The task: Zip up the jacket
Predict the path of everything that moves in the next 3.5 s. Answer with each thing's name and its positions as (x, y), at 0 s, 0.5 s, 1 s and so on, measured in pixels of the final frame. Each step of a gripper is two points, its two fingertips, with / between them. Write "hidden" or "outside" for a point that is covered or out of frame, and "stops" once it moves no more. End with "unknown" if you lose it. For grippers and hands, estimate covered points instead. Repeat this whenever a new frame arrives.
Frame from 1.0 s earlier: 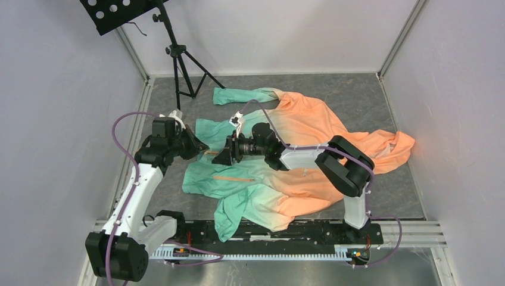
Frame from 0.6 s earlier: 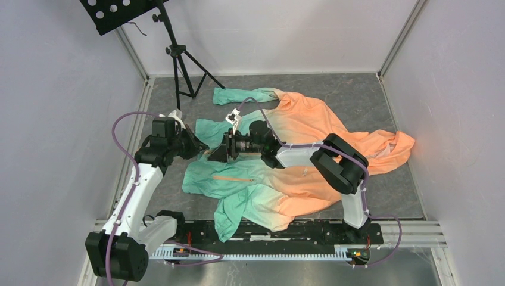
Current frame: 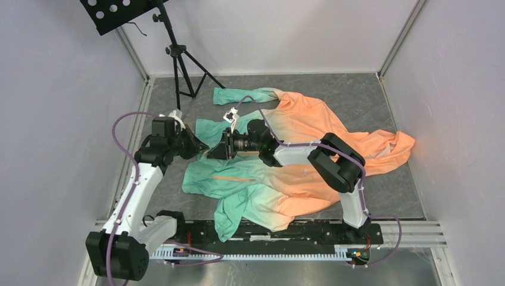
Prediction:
small zipper slider: (208, 154) (208, 154) (218, 150) (263, 154) (325, 150) (348, 150) stops
robot's left gripper: (208, 147)/(208, 147) (207, 147)/(207, 147) (202, 142)/(202, 142) (198, 143)/(198, 143) (192, 147)/(192, 147) (190, 146)/(190, 146) (179, 141)/(200, 131) (178, 96)/(199, 103)
robot's right gripper: (207, 156)/(209, 154) (209, 153)/(209, 153) (216, 148)/(216, 148) (267, 151)/(267, 151) (352, 155)/(352, 155) (386, 147)/(387, 146) (319, 120)/(343, 113) (359, 102)/(393, 97)

